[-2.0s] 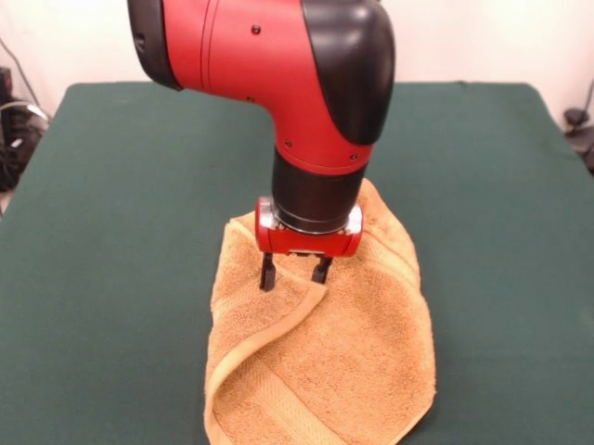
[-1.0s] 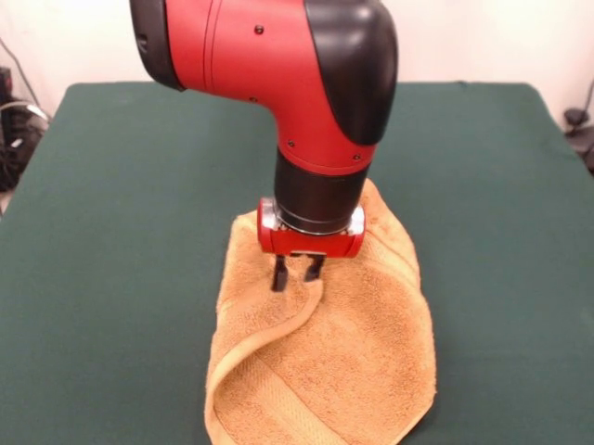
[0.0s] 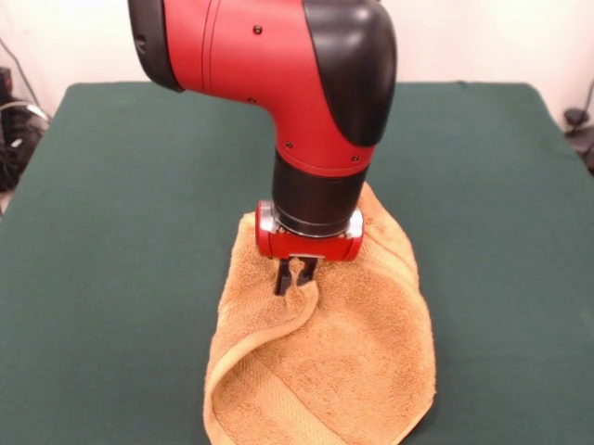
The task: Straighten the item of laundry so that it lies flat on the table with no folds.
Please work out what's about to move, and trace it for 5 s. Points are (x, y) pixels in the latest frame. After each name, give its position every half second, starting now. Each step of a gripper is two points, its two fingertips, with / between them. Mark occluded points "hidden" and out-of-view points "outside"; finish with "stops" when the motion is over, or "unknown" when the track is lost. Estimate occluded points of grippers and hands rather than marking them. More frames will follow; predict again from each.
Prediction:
orange towel: (320, 335) (319, 335) (319, 335) (311, 341) (296, 354) (272, 375) (254, 392) (248, 398) stops
gripper: (297, 300)/(295, 300) (297, 301)/(295, 300) (295, 302)/(293, 302) (287, 311)/(285, 311) (264, 337)/(262, 337) (236, 370)/(233, 370) (211, 401)/(208, 401) (202, 415)/(199, 414) stops

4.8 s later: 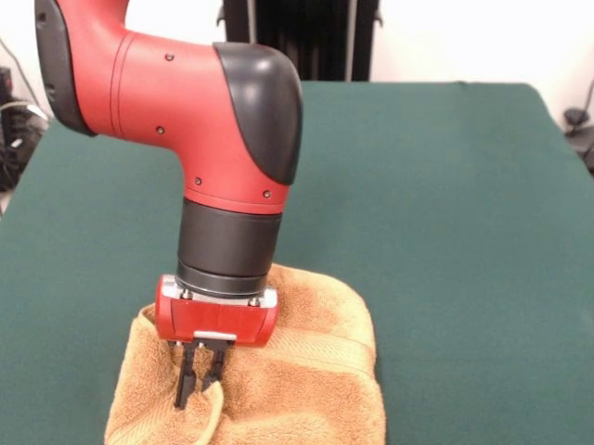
orange towel: (248, 399) (248, 399) (248, 399) (250, 395) (255, 384) (259, 376) (261, 365) (263, 350) (263, 344) (259, 326) (256, 314)
gripper: (203, 415)/(200, 415) (203, 416)/(200, 416) (203, 415)/(200, 415) (204, 412)/(202, 411) (211, 391)/(208, 391) (213, 382)/(210, 382) (218, 361)/(216, 361) (224, 332)/(221, 332) (225, 327)/(223, 327) (233, 298)/(231, 298) (239, 273)/(238, 273)

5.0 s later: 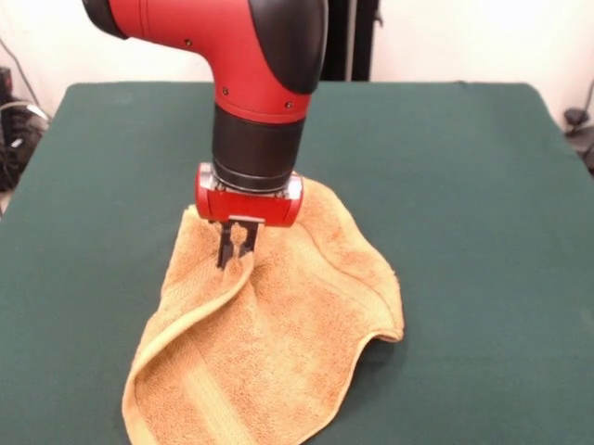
orange towel: (256, 314) (257, 314) (251, 313) (236, 311) (222, 311) (219, 311) (221, 311) (228, 311) (231, 311) stops
gripper: (239, 273)/(238, 273) (241, 271)/(239, 271) (238, 273)/(236, 273) (204, 275)/(202, 275) (189, 278)/(187, 278) (190, 278)/(188, 278) (192, 278)/(190, 278) (203, 276)/(201, 276) stops

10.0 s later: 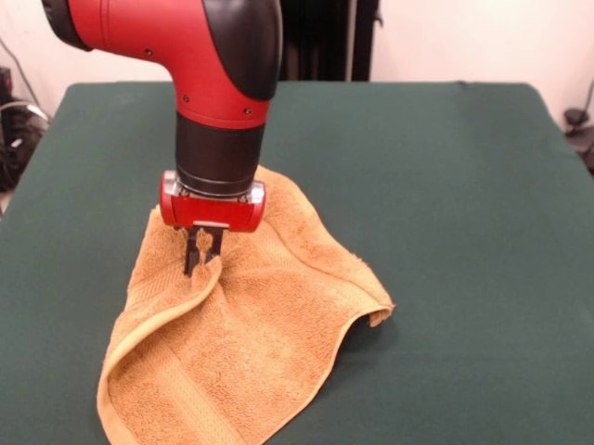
gripper: (207, 279)/(205, 279) (207, 279)/(205, 279) (206, 280)/(204, 279) (214, 282)/(176, 279) (214, 282)/(176, 279) (214, 283)/(176, 279) (210, 286)/(173, 283) (207, 288)/(170, 286) (204, 289)/(167, 288) (204, 289)/(167, 288) (202, 284)/(165, 283)

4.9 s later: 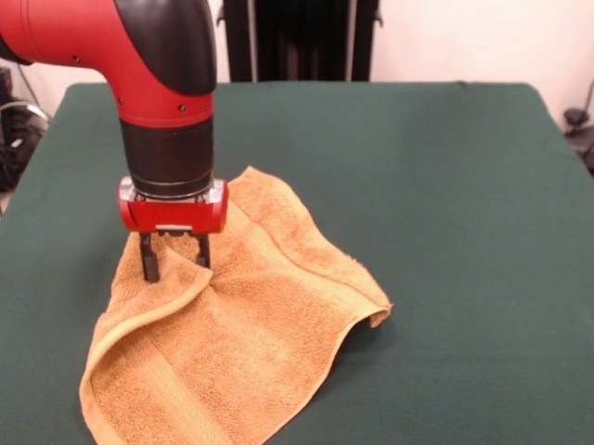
gripper: (204, 286)/(166, 285) (201, 281)/(164, 281) (201, 281)/(164, 281) (200, 277)/(163, 277) (184, 247)/(145, 246) (179, 242)/(139, 240) (181, 243)/(141, 242) (196, 256)/(159, 255) (197, 265)/(161, 265) stops

